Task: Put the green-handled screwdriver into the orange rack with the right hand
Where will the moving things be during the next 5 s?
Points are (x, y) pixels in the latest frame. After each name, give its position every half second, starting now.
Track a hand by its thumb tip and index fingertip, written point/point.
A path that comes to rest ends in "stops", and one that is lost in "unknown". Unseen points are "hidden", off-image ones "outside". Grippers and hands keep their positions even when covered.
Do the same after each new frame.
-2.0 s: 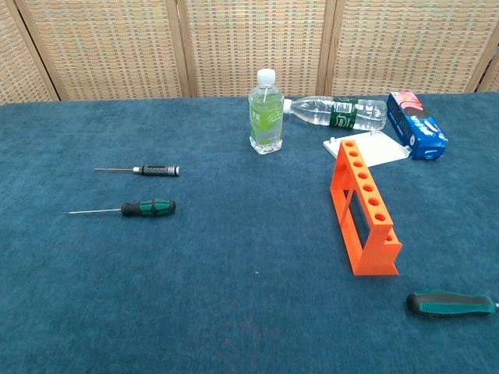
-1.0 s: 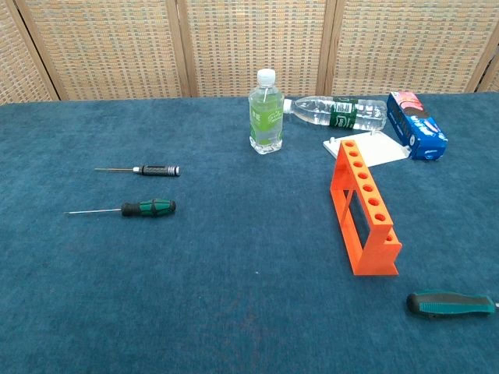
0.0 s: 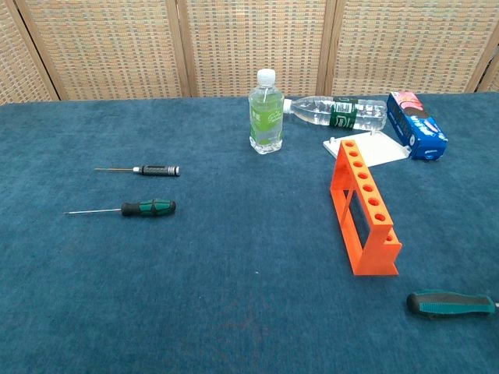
large teal-green and black screwdriver: (473, 305) (473, 305) (473, 305) (473, 305) (473, 305) (473, 305) (473, 305) (470, 302) (476, 204) (485, 127) (467, 83)
right robot hand: outside (490, 302)/(453, 230) (463, 317)/(434, 260) (446, 324)/(423, 272) (449, 330)/(428, 280) (448, 332)/(430, 286) (441, 326)/(430, 289) (437, 318)/(434, 284) (469, 211)/(470, 175) (486, 128)/(491, 88) (470, 80)/(479, 34)

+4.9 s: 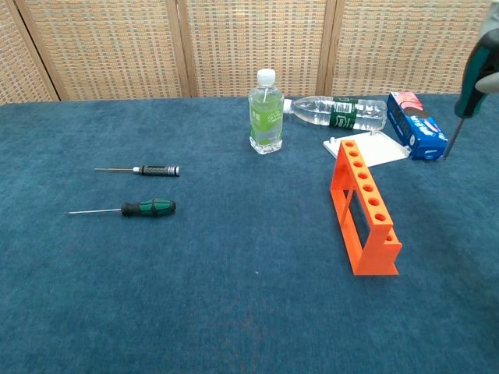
large teal-green and black screwdriver: (473, 87) (446, 65) (410, 65) (399, 60) (400, 64) (397, 69) (390, 72) (384, 72) (381, 83) (380, 100) (384, 72)
right robot hand: (477, 86)/(483, 40) (444, 58)/(460, 12) (407, 55)/(422, 9) (396, 43)/(416, 4) (398, 46)/(419, 10) (395, 50)/(417, 15) (387, 53)/(410, 16) (380, 52)/(403, 17) (378, 65)/(400, 30) (377, 81)/(397, 49) (380, 53)/(402, 19)

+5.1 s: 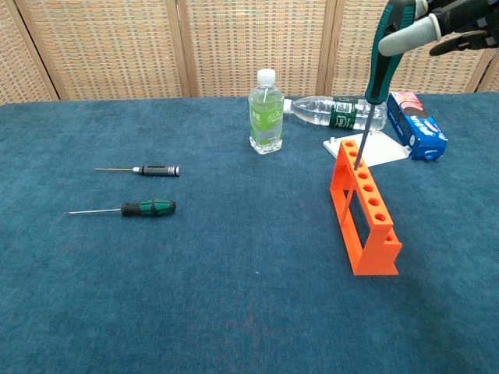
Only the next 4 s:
large teal-green and black screwdriver: (384, 66) (392, 68) (391, 74) (386, 77) (379, 97) (369, 134) (361, 159) (367, 162) (369, 162)
orange rack: (365, 209) (365, 209) (366, 210) (365, 209) (364, 211) (363, 215) (363, 218) stops
right robot hand: (380, 48)/(403, 13) (389, 49)/(412, 14) (385, 61)/(408, 29) (381, 63)/(404, 29) (375, 84)/(395, 50) (365, 123)/(383, 92) (359, 147)/(372, 118) (366, 134)/(366, 110) (450, 117)/(438, 74)

